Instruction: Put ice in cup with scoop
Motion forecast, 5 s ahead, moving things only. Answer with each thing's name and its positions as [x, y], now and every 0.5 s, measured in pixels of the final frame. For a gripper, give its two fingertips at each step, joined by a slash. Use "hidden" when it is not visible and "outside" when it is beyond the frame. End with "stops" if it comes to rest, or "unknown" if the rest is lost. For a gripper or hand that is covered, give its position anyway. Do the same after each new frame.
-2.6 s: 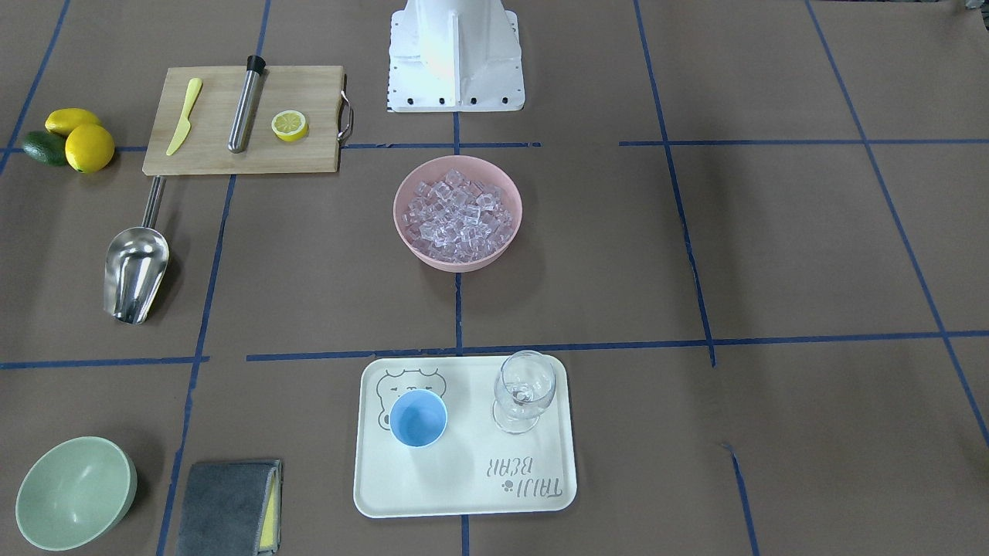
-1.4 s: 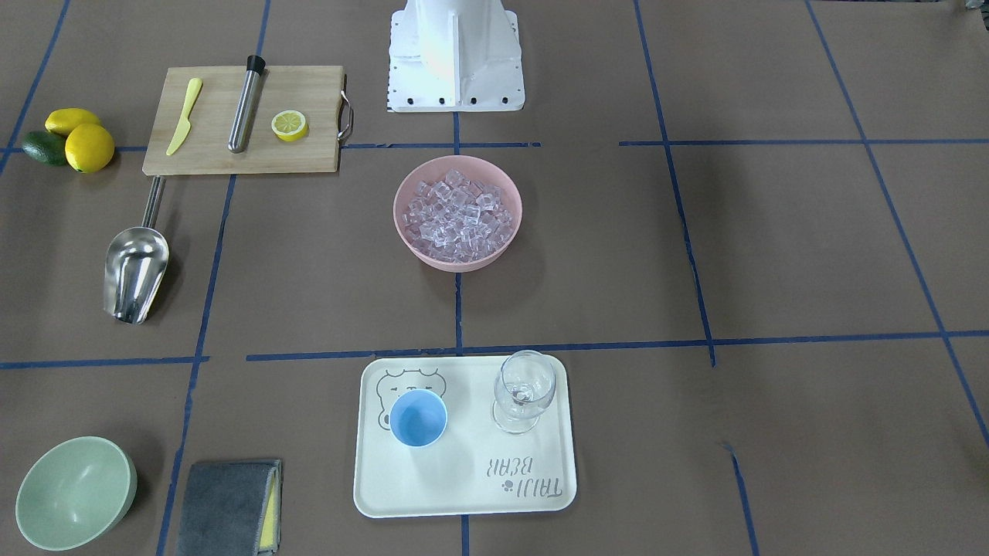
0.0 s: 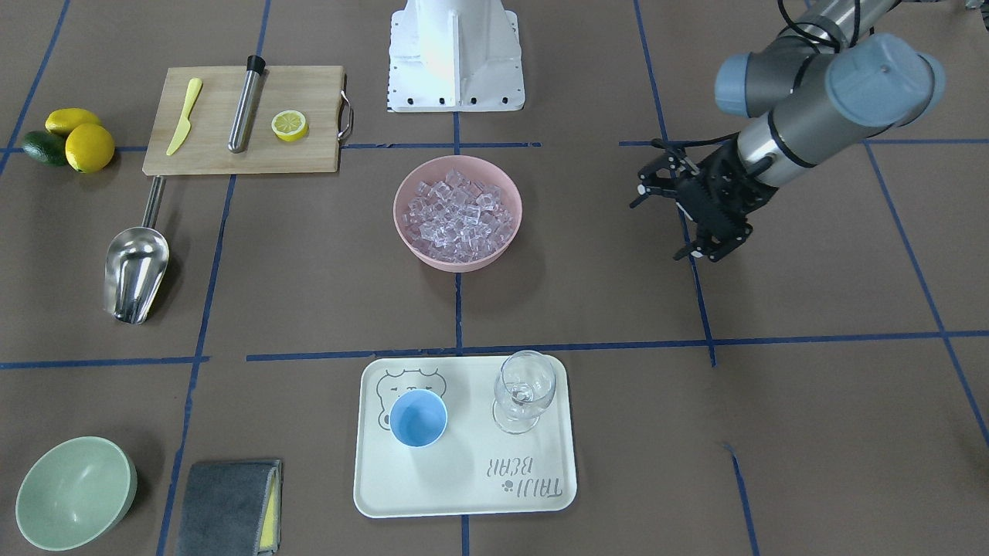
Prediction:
metal ice scoop: [138, 266] [138, 266] [138, 266] [138, 266] [138, 266] [138, 266] [138, 266] [138, 266] [130, 266] [106, 267] [83, 270]
robot's left gripper: [645, 244]/[608, 195] [633, 244]/[598, 192] [637, 252]/[603, 199] [630, 244]/[596, 190] [629, 242]/[596, 188] [628, 243]/[595, 188] [623, 241]/[590, 186] [621, 240]/[588, 185] [617, 239]/[585, 183] [616, 238]/[583, 182] [610, 233]/[578, 175]
robot's right gripper: outside [74, 240]/[16, 241] [139, 218]/[87, 216] [167, 211]/[115, 207] [204, 203]/[154, 197] [204, 202]/[154, 196] [191, 214]/[144, 207] [184, 216]/[144, 210] [170, 214]/[153, 211] [146, 213]/[135, 211] [132, 213]/[120, 211]

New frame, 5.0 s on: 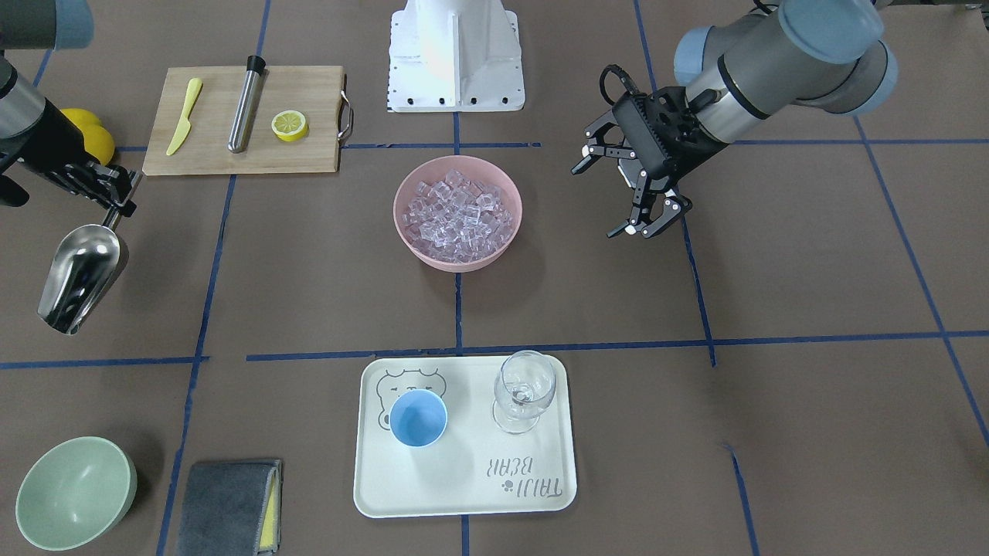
metal ice scoop: [85, 269] [60, 282] [36, 295] [59, 275] [83, 254] [109, 234] [149, 212] [181, 195] [205, 183] [233, 175] [262, 169]
robot's left gripper: [610, 233]/[578, 176] [608, 230]/[577, 172] [608, 230]/[576, 172] [606, 230]/[574, 173] [592, 239]/[563, 184] [577, 234]/[553, 185] [558, 231]/[537, 186] [542, 231]/[526, 187] [528, 227]/[522, 185] stops
robot's right gripper: [132, 212]/[120, 210] [124, 227]/[111, 226] [83, 229]/[68, 230] [62, 224]/[45, 229] [68, 205]/[52, 212] [82, 184]/[68, 192] [78, 173]/[64, 183] [116, 144]/[106, 156] [133, 141]/[126, 153] [154, 136]/[147, 148] [191, 131]/[185, 143]

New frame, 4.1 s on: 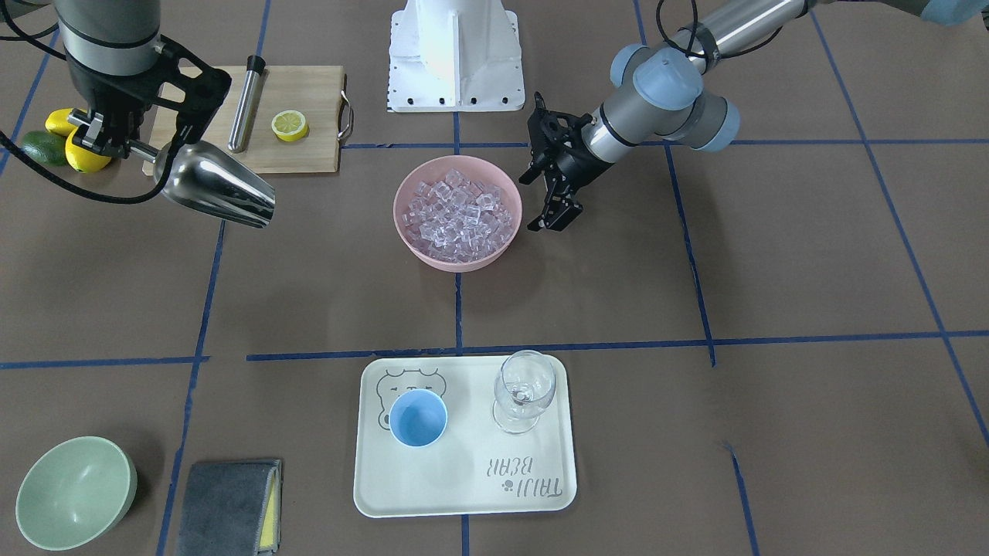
metal ice scoop: [210, 181] [239, 174] [269, 167] [289, 167] [306, 169] [323, 171] [345, 172] [368, 173] [377, 175] [386, 177] [388, 178]
robot's right gripper: [138, 140]/[131, 152] [161, 135]/[155, 147] [200, 132]/[195, 144] [237, 133]/[232, 145] [254, 136]/[248, 148] [263, 138]/[259, 150] [281, 137]/[277, 149] [307, 137]/[304, 148] [327, 141]/[324, 153] [331, 142]/[328, 153] [335, 141]/[332, 153]

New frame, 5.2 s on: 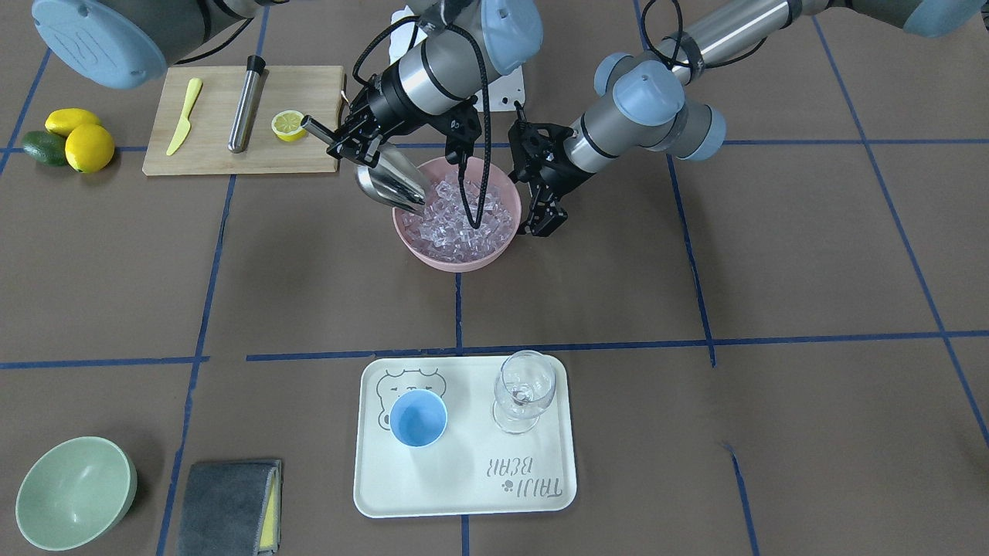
metal ice scoop: [389, 178] [395, 181] [401, 185] [407, 189] [411, 196] [415, 202] [417, 208] stops
robot's right gripper: [336, 142]/[333, 154] [337, 146]/[335, 157] [346, 154]/[344, 166] [355, 161]/[354, 173] [358, 171]/[356, 182] [358, 182]/[357, 193] [354, 194]/[353, 205] [360, 202]/[358, 213] [368, 207]/[365, 218] [364, 203]/[362, 214] [357, 200]/[354, 212]

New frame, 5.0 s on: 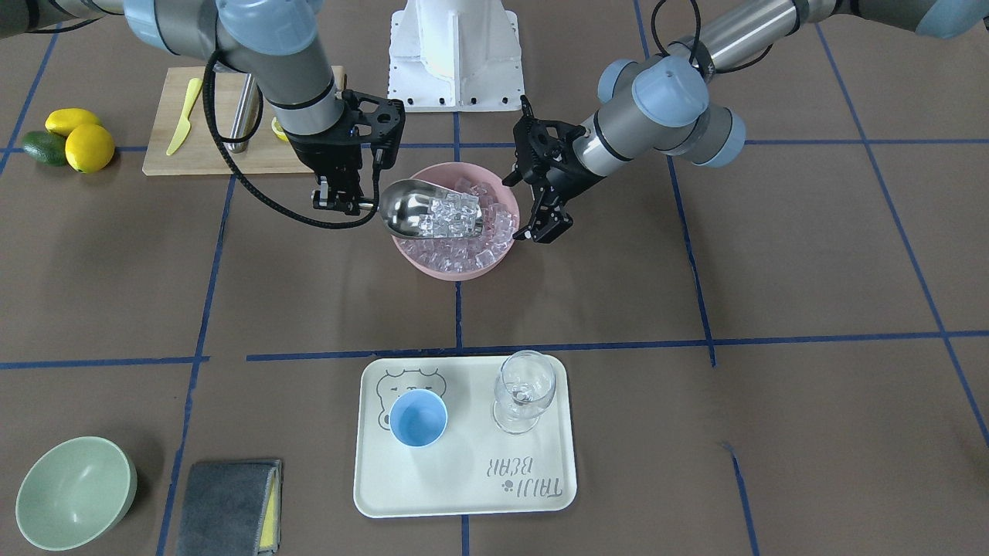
metal ice scoop: [425, 210] [402, 212] [379, 214] [354, 223] [317, 266] [305, 309] [322, 349] [344, 351] [365, 354] stops
portion of clear ice cubes: [450, 215] [421, 217] [392, 220] [362, 230] [324, 275] [311, 317] [325, 352] [346, 353] [367, 354] [372, 367] [376, 367]
robot's left gripper: [517, 237]/[507, 188] [533, 246]/[520, 197] [565, 261]/[548, 211] [628, 282]/[597, 233] [765, 314]/[713, 268] [890, 314]/[823, 277] [943, 300]/[873, 268] [966, 296]/[893, 264] stops
robot's right gripper: [358, 200]/[355, 212] [335, 197]/[332, 209] [316, 197]/[312, 210] [291, 207]/[284, 220] [247, 222]/[236, 235] [261, 255]/[247, 266] [284, 283]/[270, 293] [308, 293]/[295, 302] [326, 285]/[313, 294] [334, 289]/[320, 298] [333, 276]/[319, 284]

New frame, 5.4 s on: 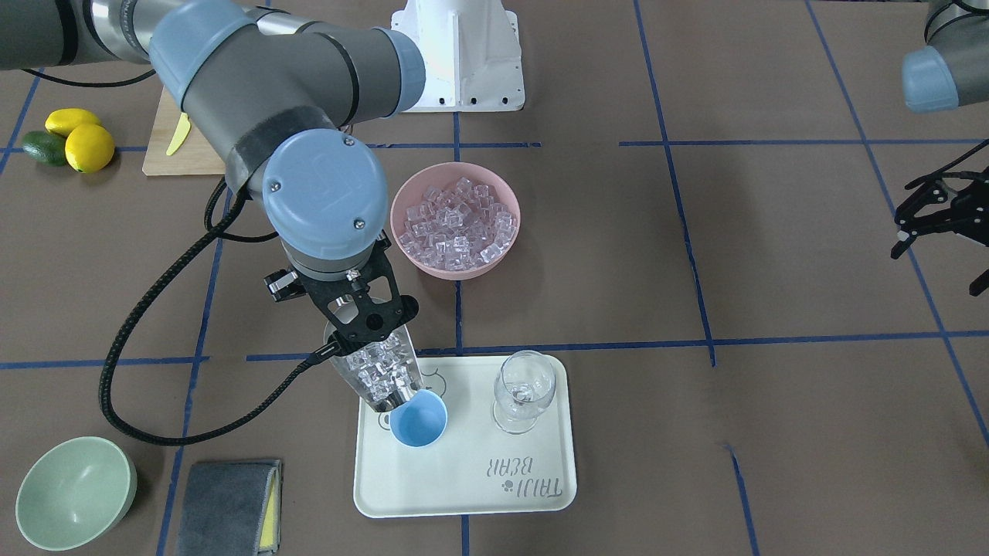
metal ice scoop: [372, 354] [374, 354] [375, 354] [338, 344] [256, 321] [173, 299] [116, 280] [112, 266] [108, 253] [119, 251] [136, 252]
portion of clear ice cubes: [379, 366] [385, 378] [405, 403] [421, 422] stops
robot's left gripper: [969, 290]/[896, 256] [969, 290]/[897, 256] [969, 289]/[897, 255] [969, 289]/[897, 255] [973, 289]/[900, 255] [987, 282]/[913, 252] stops
robot's right gripper: [338, 272]/[324, 279] [338, 267]/[323, 274] [345, 268]/[330, 275] [346, 268]/[331, 275] [317, 262]/[301, 269] [191, 233]/[173, 237] [106, 185]/[87, 186] [86, 165]/[69, 165] [117, 182]/[102, 182] [139, 191]/[125, 190] [153, 190]/[139, 190]

